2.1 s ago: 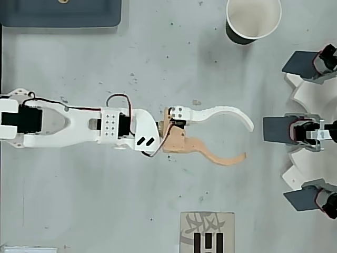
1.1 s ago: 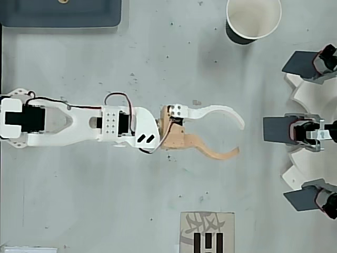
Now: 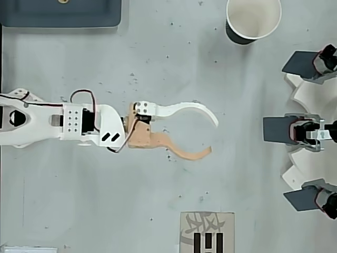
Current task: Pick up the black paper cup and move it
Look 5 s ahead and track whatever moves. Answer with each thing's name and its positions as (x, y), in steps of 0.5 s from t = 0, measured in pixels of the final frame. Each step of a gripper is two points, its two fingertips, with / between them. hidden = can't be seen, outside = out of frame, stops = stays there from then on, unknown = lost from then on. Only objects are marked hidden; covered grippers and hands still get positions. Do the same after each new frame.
gripper: (197, 132)/(197, 127) (182, 112)/(181, 103) (171, 103)/(168, 79) (165, 92)/(158, 54) (174, 82)/(163, 41) (189, 73)/(178, 32) (211, 62)/(199, 22) (233, 57)/(221, 17) (249, 45)/(235, 6) (260, 34)/outside (261, 26)/outside

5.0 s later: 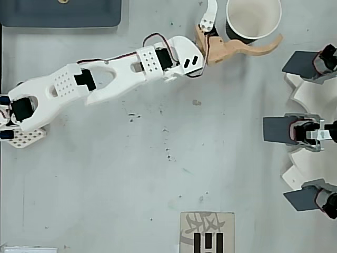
black paper cup with white interior: (253, 18) (253, 18) (253, 18) (253, 18) (256, 21) (254, 24) (244, 30) (227, 42) (209, 56) (196, 75) (189, 99)
gripper: (261, 26)/outside (259, 22)/outside (261, 21)/outside (262, 21)/(254, 2) (262, 21)/(257, 11) (258, 23)/(254, 15) (247, 29)/(244, 21) (231, 44)/(229, 36) (211, 59)/(209, 51) (199, 79)/(197, 70) (191, 105)/(190, 96)

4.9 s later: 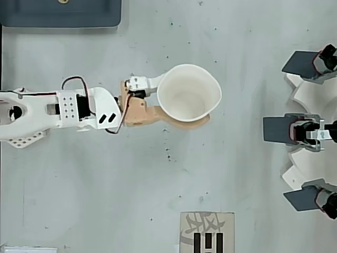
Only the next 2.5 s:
black paper cup with white interior: (189, 94) (192, 117) (205, 125) (222, 129) (226, 132) (228, 132)
gripper: (192, 99)/(191, 90) (191, 125)/(191, 116) (209, 130)/(209, 121) (224, 133)/(224, 124) (228, 137)/(228, 129) (230, 137)/(230, 129)

